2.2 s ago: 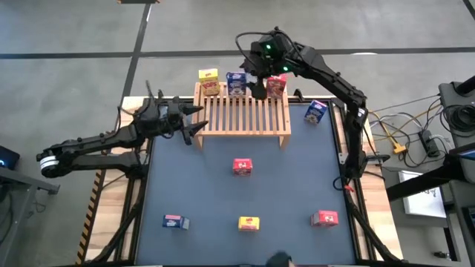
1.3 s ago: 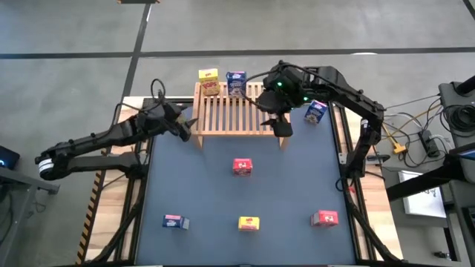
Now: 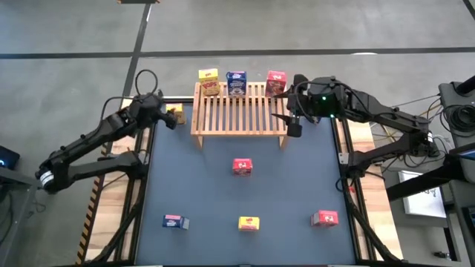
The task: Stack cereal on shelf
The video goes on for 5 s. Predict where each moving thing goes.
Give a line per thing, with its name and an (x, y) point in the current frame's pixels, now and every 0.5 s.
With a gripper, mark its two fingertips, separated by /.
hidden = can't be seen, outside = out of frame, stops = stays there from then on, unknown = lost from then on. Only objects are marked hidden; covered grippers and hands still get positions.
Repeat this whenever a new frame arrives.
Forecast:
yellow cereal box: (176, 114) (176, 114) (176, 114) (176, 114) (176, 114) (176, 114) (176, 114) (175, 113) (170, 108) (169, 96) (189, 101)
robot's left gripper: (161, 102)/(174, 109) (165, 106)/(176, 114) (168, 103)/(178, 112) (166, 101)/(176, 111) (165, 102)/(173, 112) (170, 101)/(176, 112) (171, 104)/(176, 115) (171, 108)/(174, 114) (166, 105)/(168, 109) (162, 86)/(165, 91) (183, 96)/(183, 101)

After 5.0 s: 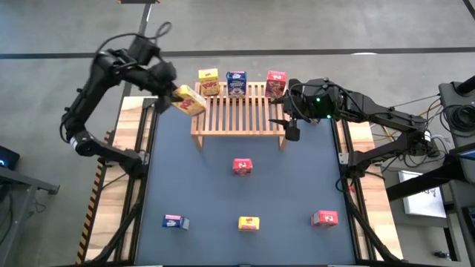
yellow cereal box: (189, 101) (198, 99) (207, 96) (213, 95) (212, 97) stops
robot's left gripper: (183, 96)/(183, 101) (201, 98)/(201, 103) (208, 87)/(208, 94) (210, 89)/(210, 96) (204, 94)/(204, 101) (206, 93)/(206, 100) (207, 92)/(208, 101) (206, 85)/(207, 96) (189, 73)/(192, 85) (173, 77)/(177, 90) (172, 98)/(176, 110)

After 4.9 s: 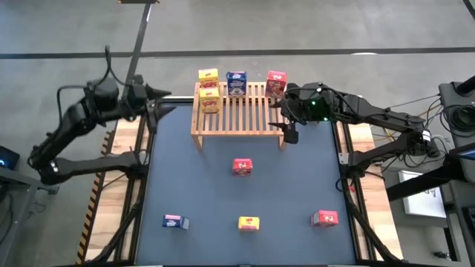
robot's left gripper: (172, 93)/(176, 105) (179, 108)/(183, 119) (187, 118)/(190, 128) (190, 121)/(192, 131) (192, 130)/(193, 141) (193, 140)/(194, 151) (193, 140)/(194, 150) (195, 141)/(196, 151) (197, 142)/(198, 152) stops
robot's right gripper: (268, 123)/(269, 108) (268, 136)/(268, 121) (271, 165)/(269, 150) (276, 212)/(271, 197) (268, 225)/(264, 211) (269, 235)/(265, 220) (265, 226)/(263, 212) (265, 227)/(262, 213) (261, 232)/(258, 218) (255, 238)/(252, 223) (250, 232)/(247, 216)

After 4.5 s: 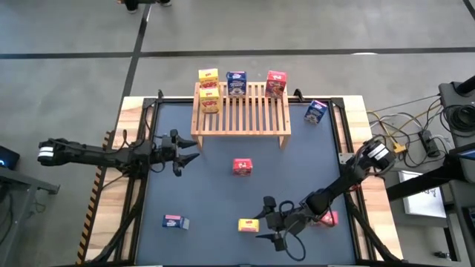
yellow cereal box: (249, 225) (249, 225) (249, 225) (248, 221) (244, 198) (240, 176) (229, 136) (213, 122) (211, 119) stops
robot's left gripper: (199, 144)/(200, 154) (199, 144)/(200, 154) (200, 147)/(201, 157) (200, 147)/(201, 157) (201, 148)/(201, 157) (200, 145)/(200, 155) (196, 136)/(199, 146) (192, 132)/(196, 142) (187, 128)/(191, 138) stops
robot's right gripper: (255, 238)/(252, 223) (250, 232)/(247, 216) (245, 233)/(243, 222) (243, 233)/(242, 224) (242, 229)/(240, 221) (236, 180)/(236, 172) (225, 140)/(225, 132) (208, 127)/(208, 119) (206, 121)/(206, 113) stops

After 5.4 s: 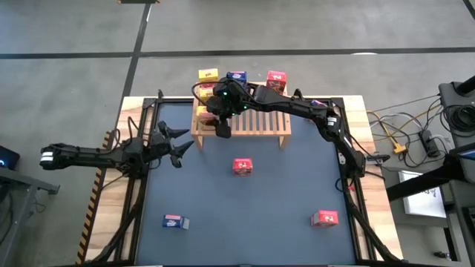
robot's right gripper: (206, 124)/(206, 114) (206, 121)/(206, 109) (214, 123)/(213, 111) (236, 121)/(235, 107) (265, 130)/(266, 116) (298, 124)/(304, 112) (310, 121)/(319, 112) (315, 116)/(327, 108) (310, 108)/(323, 99) stops

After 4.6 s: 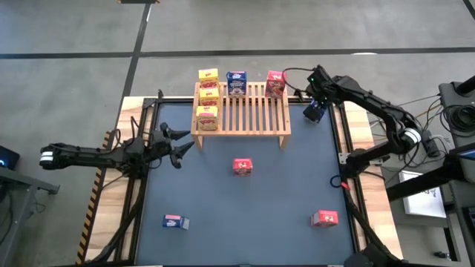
blue cereal box: (315, 112) (315, 112) (315, 112) (315, 112) (315, 112) (316, 112) (317, 111) (319, 108) (316, 104) (305, 101) (288, 100)
robot's right gripper: (312, 108)/(321, 97) (310, 109)/(319, 99) (309, 111)/(319, 102) (309, 108)/(319, 99) (309, 110)/(319, 101) (312, 108)/(319, 102) (314, 107)/(319, 102) (316, 104)/(322, 99) (318, 99)/(323, 95) (310, 98)/(314, 94) (291, 96)/(293, 90)

